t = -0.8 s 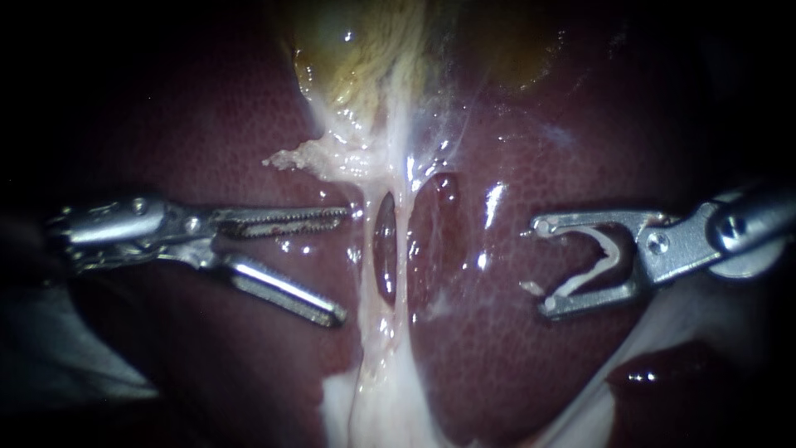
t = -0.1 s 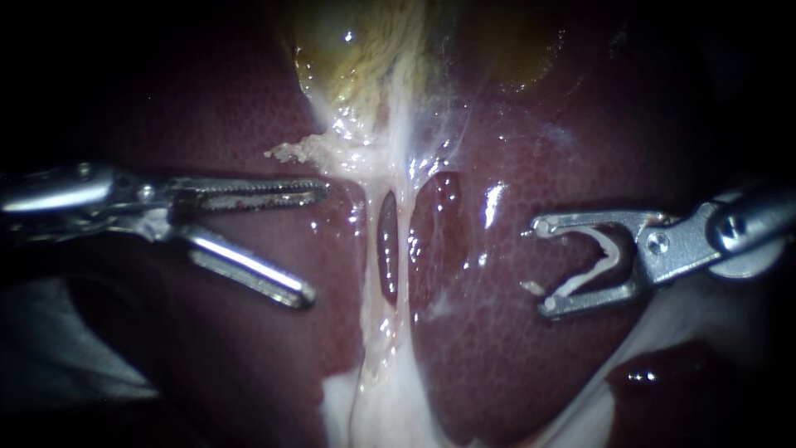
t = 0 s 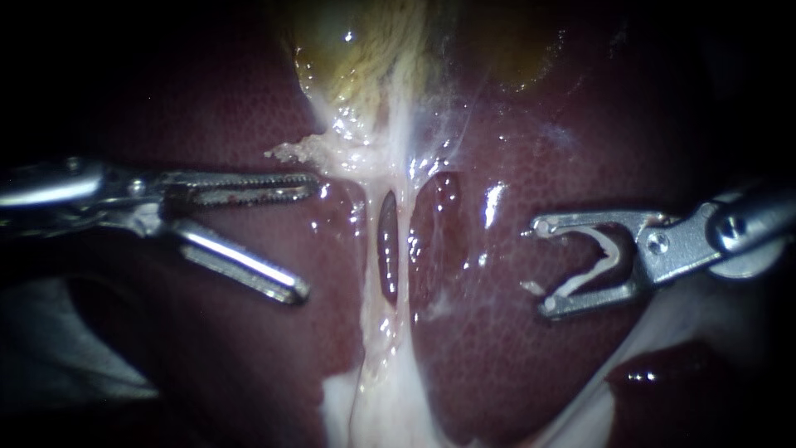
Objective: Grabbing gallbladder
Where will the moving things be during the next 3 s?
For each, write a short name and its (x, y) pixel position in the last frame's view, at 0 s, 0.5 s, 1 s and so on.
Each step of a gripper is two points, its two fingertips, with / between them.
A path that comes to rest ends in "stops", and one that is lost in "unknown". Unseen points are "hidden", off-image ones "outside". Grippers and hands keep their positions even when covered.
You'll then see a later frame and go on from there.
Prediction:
left gripper: (318, 185)/(305, 294) (313, 136)/(306, 241) (312, 100)/(311, 200) (327, 125)/(329, 218) (338, 150)/(347, 212) (345, 162)/(353, 188) (350, 165)/(352, 175)

